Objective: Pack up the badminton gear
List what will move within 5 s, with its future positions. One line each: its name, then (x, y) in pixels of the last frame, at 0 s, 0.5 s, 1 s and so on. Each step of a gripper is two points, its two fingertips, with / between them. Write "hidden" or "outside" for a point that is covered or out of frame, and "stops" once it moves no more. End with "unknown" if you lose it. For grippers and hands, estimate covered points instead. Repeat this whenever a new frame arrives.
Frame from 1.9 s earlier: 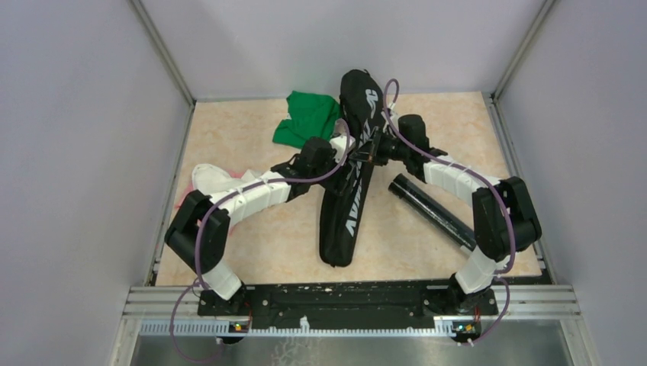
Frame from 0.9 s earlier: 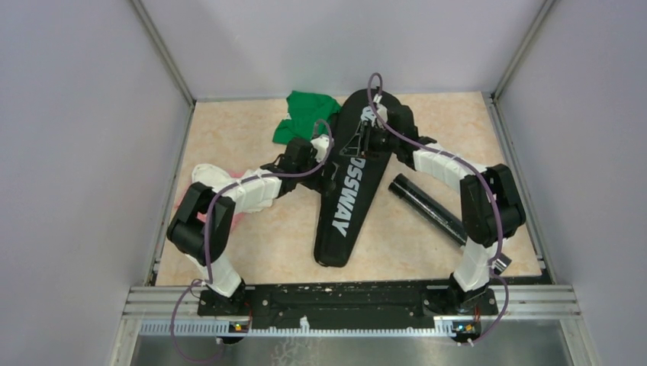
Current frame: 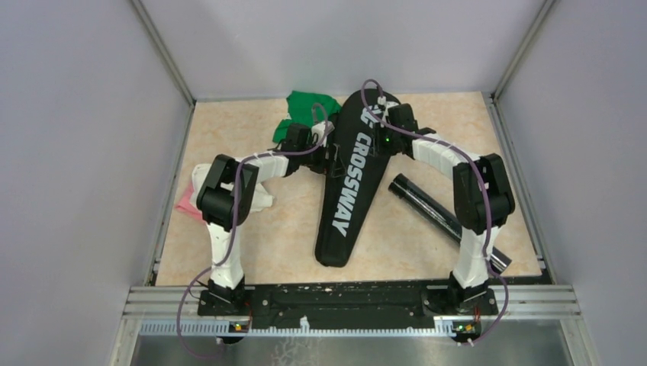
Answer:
black Crossway racket bag: (355, 167) (355, 168) (351, 173) (323, 162) (321, 161) (319, 168) stops
robot's left gripper: (330, 168)/(346, 173) (339, 167)/(346, 169) (338, 172)/(338, 172) (317, 159)/(317, 159) (304, 157)/(304, 157) (304, 171)/(304, 171) stops
robot's right gripper: (371, 152)/(377, 152) (374, 162)/(379, 162) (372, 154)/(378, 153) (371, 130)/(386, 122) (385, 143)/(398, 126) (389, 165)/(399, 145) (374, 165)/(383, 147) (371, 148)/(379, 134) (376, 136)/(380, 132) (378, 140)/(382, 134) (381, 149)/(388, 128)

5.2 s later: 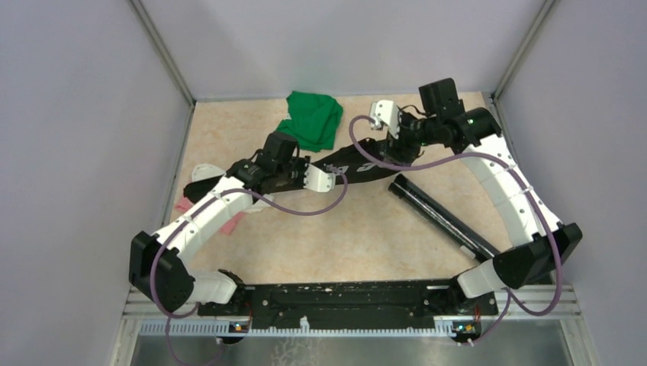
white cloth: (229, 189) (229, 189) (229, 189) (229, 189) (229, 189) (229, 189) (229, 189) (229, 189) (229, 189) (217, 189) (214, 189)
robot's left gripper: (299, 167)/(299, 167) (300, 168)/(300, 168) (300, 168)/(300, 168) (300, 171)/(300, 171) (300, 170)/(300, 170) (300, 169)/(300, 169) (300, 168)/(300, 168) (302, 167)/(302, 167) (309, 152)/(311, 181) (328, 155)/(331, 185) (332, 180)/(332, 180)
robot's right gripper: (384, 160)/(388, 135) (372, 176)/(371, 150) (368, 177)/(366, 152) (365, 172)/(363, 148) (370, 169)/(368, 149) (374, 167)/(372, 147) (374, 161)/(373, 148) (378, 158)/(378, 155) (379, 167)/(379, 166) (367, 168)/(367, 167) (364, 178)/(364, 176)

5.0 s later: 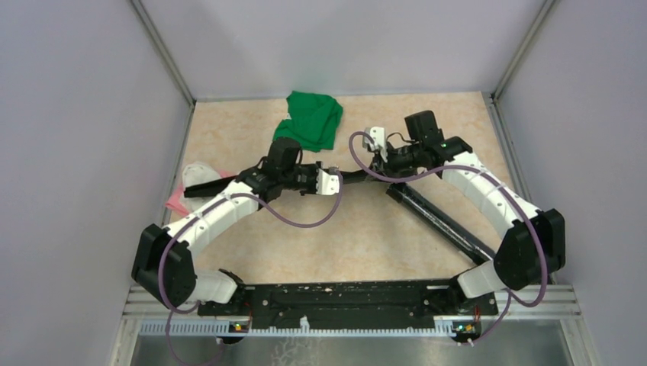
pink cloth: (200, 199) (200, 199) (199, 198) (198, 192) (197, 186) stops
robot's left gripper: (332, 181)/(332, 181) (329, 186)/(329, 186) (330, 189)/(330, 189) (330, 179)/(331, 209) (337, 182)/(336, 206) (343, 187)/(342, 204) (348, 177)/(347, 195) (345, 175)/(345, 195) (326, 174)/(326, 201) (299, 160)/(304, 189) (299, 169)/(302, 183)
robot's right gripper: (364, 179)/(365, 176) (375, 189)/(376, 168) (380, 195)/(382, 177) (377, 185)/(377, 183) stops

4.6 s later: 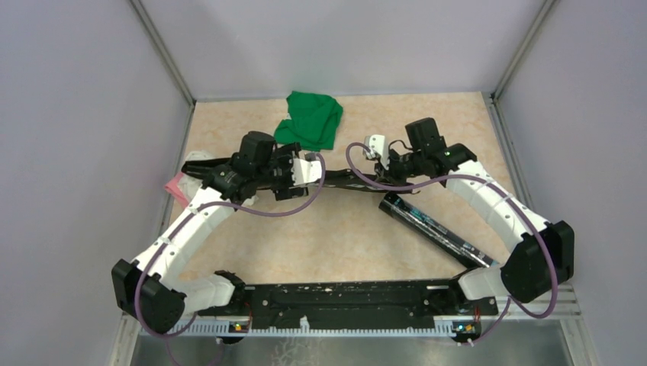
black Crossway racket bag: (303, 177) (303, 176) (303, 175) (305, 173) (304, 170) (304, 167) (305, 165) (306, 166) (308, 168) (309, 169) (315, 166)
robot's left gripper: (295, 160)/(300, 187) (301, 172)/(303, 182) (308, 177)/(308, 177) (312, 186)/(312, 186) (314, 201)/(314, 201) (322, 191)/(320, 219) (313, 167)/(314, 200) (306, 154)/(309, 187) (296, 143)/(297, 174) (301, 149)/(300, 170) (301, 165)/(301, 165)
robot's right gripper: (374, 182)/(374, 181) (374, 181)/(374, 180) (373, 180)/(373, 179) (372, 177)/(372, 176) (373, 174)/(373, 173) (371, 171)/(372, 169) (369, 170)/(370, 168) (370, 172)/(370, 171) (373, 174)/(373, 173) (373, 173)/(373, 172) (370, 166)/(371, 160)

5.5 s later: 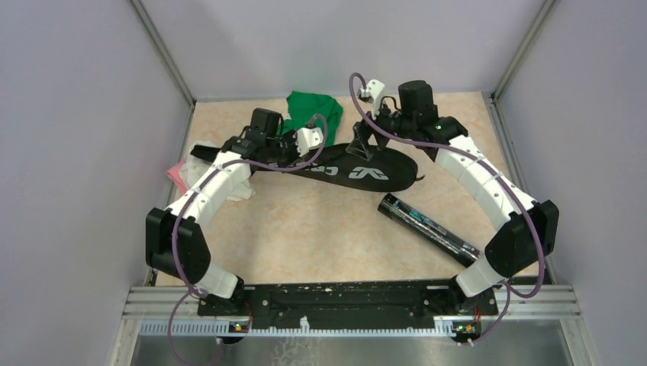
robot's right gripper: (347, 149)/(361, 128) (336, 149)/(355, 131) (348, 146)/(365, 129) (361, 143)/(374, 130) (366, 145)/(376, 136) (370, 146)/(382, 135) (376, 145)/(388, 135) (377, 147)/(387, 139) (379, 150)/(384, 143) stops

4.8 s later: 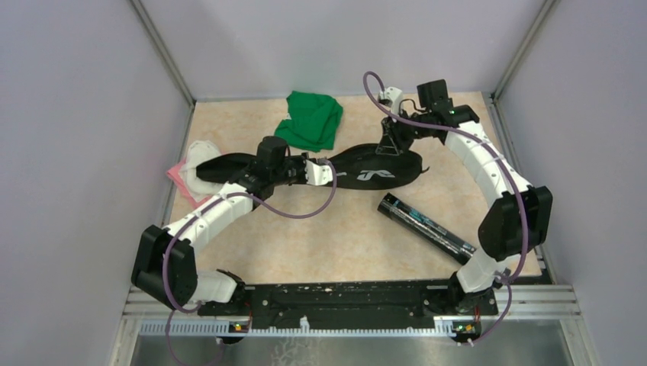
robot's left gripper: (311, 164)/(311, 164) (311, 164)/(311, 164) (311, 164)/(311, 164) (311, 161)/(312, 170) (338, 134)/(342, 159) (376, 149)/(378, 164) (378, 147)/(381, 166) (381, 149)/(382, 155) (379, 150)/(380, 159) stops

